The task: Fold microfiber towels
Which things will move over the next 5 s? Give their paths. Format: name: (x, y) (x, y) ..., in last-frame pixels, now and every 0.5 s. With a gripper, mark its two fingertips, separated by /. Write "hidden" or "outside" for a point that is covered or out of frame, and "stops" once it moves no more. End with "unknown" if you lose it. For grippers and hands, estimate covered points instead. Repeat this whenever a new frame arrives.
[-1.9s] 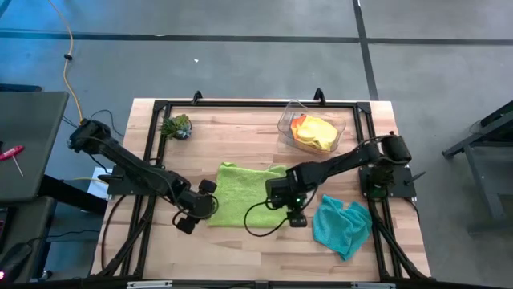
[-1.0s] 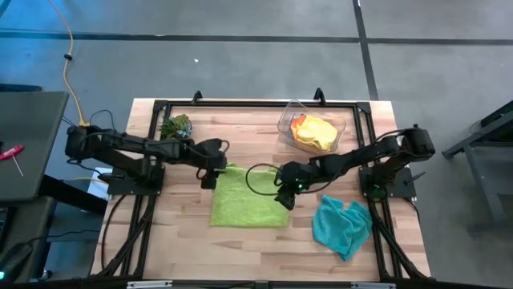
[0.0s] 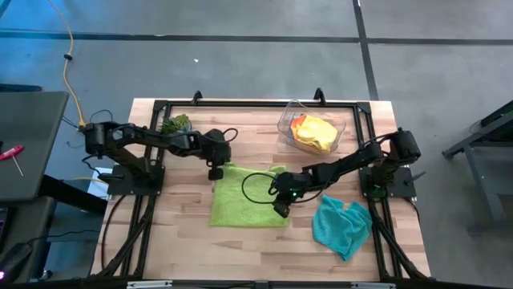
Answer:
green microfiber towel: (251, 196) (249, 192) (247, 189) (245, 186) (246, 187) (250, 188) stops
robot's left gripper: (229, 162)/(229, 162) (230, 168)/(230, 168) (226, 152)/(226, 152) (225, 151)/(225, 151) (222, 144)/(222, 144) (226, 141)/(226, 141) (228, 175)/(228, 175) (225, 187)/(225, 187) (223, 198)/(223, 198) (222, 199)/(222, 199) (228, 183)/(228, 183)
robot's right gripper: (273, 205)/(273, 205) (273, 203)/(273, 203) (277, 204)/(277, 204) (279, 213)/(279, 213) (285, 218)/(285, 218) (289, 205)/(289, 205) (284, 168)/(284, 168) (283, 168)/(283, 168) (286, 166)/(286, 166) (287, 163)/(287, 163) (277, 175)/(277, 175)

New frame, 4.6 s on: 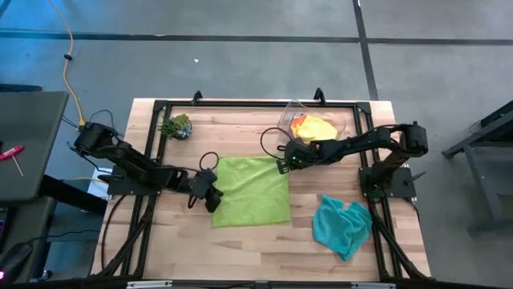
robot's left gripper: (222, 196)/(222, 196) (231, 176)/(231, 176) (233, 168)/(233, 168) (231, 168)/(231, 168) (230, 162)/(230, 162) (234, 172)/(234, 172) (230, 198)/(230, 198) (226, 200)/(226, 200) (203, 211)/(203, 211) (204, 218)/(201, 226) (215, 217)/(211, 229)
robot's right gripper: (287, 163)/(287, 163) (276, 183)/(276, 183) (282, 205)/(282, 205) (286, 212)/(286, 212) (284, 207)/(284, 207) (284, 174)/(284, 174) (284, 172)/(284, 172) (287, 171)/(287, 171) (291, 202)/(291, 201) (294, 226)/(299, 216) (303, 229)/(306, 218)

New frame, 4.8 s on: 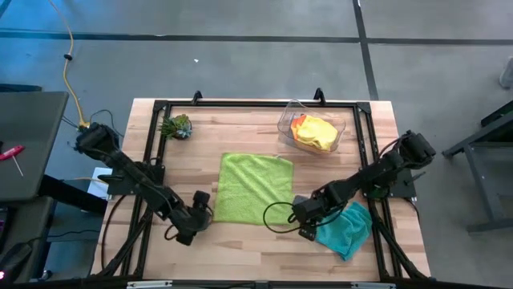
robot's left gripper: (210, 217)/(206, 228) (215, 218)/(212, 226) (214, 213)/(212, 220) (217, 209)/(215, 216) (220, 209)/(218, 217) (216, 211)/(215, 214) (214, 218)/(214, 218) stops
robot's right gripper: (302, 228)/(306, 217) (302, 229)/(304, 218) (299, 230)/(300, 219) (297, 229)/(299, 217) (296, 228)/(298, 216) (295, 227)/(298, 216) (294, 226)/(296, 215) (293, 228)/(298, 221) (287, 231)/(292, 225) (284, 228)/(289, 223) (283, 218)/(283, 217)

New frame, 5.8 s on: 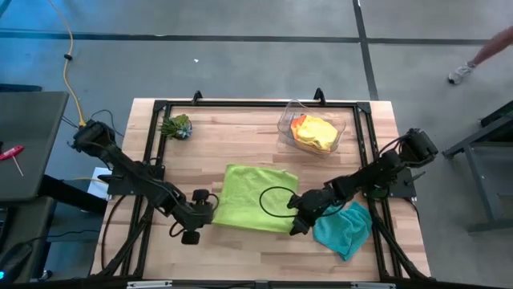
green microfiber towel: (256, 198) (256, 198) (256, 192) (258, 188) stops
robot's left gripper: (210, 223)/(210, 223) (214, 215)/(214, 215) (223, 192)/(223, 192) (226, 174)/(226, 174) (227, 171)/(227, 171) (226, 171)/(227, 172) (223, 166)/(225, 171) (222, 155)/(225, 160) (231, 165)/(234, 171) (229, 185)/(232, 186) (236, 188)/(236, 188)
robot's right gripper: (291, 234)/(291, 234) (287, 227)/(287, 227) (285, 210)/(285, 210) (285, 198)/(285, 198) (293, 189)/(293, 189) (293, 188)/(293, 188) (288, 179)/(295, 178) (295, 170)/(302, 168) (295, 179)/(302, 174) stops

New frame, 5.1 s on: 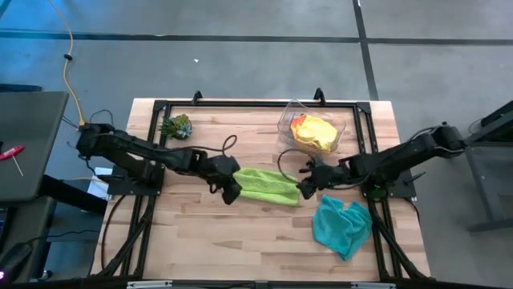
robot's left gripper: (240, 189)/(240, 189) (249, 199)/(249, 199) (249, 196)/(249, 196) (251, 184)/(251, 184) (266, 197)/(266, 197) (260, 186)/(260, 186) (258, 175)/(258, 175) (256, 162)/(256, 162) (245, 154)/(245, 154) (230, 172)/(230, 172) (226, 179)/(226, 179)
robot's right gripper: (296, 185)/(302, 181) (296, 200)/(296, 200) (290, 187)/(290, 187) (286, 176)/(286, 176) (286, 176)/(286, 176) (286, 176)/(286, 176) (287, 175)/(287, 175) (287, 175)/(287, 175) (286, 174)/(286, 174) (291, 182)/(291, 182) (290, 178)/(290, 178)

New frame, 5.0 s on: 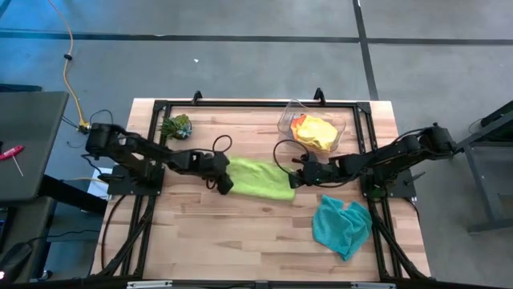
green microfiber towel: (257, 178) (252, 184) (248, 187) (248, 187) (252, 189) (251, 188) (250, 185) (248, 183) stops
robot's left gripper: (226, 179)/(226, 179) (215, 194)/(215, 194) (214, 190)/(214, 190) (214, 190)/(214, 190) (217, 195)/(217, 195) (243, 182)/(243, 182) (236, 162)/(236, 162) (224, 157)/(224, 157) (213, 185)/(213, 185) (218, 187)/(218, 187) (224, 186)/(224, 186)
robot's right gripper: (290, 178)/(290, 178) (288, 184)/(289, 184) (281, 191)/(290, 189) (265, 192)/(275, 193) (275, 192)/(276, 192) (299, 178)/(299, 178) (284, 179)/(284, 179) (266, 182)/(266, 182) (267, 182)/(267, 182) (266, 184)/(266, 184) (259, 183)/(259, 183)

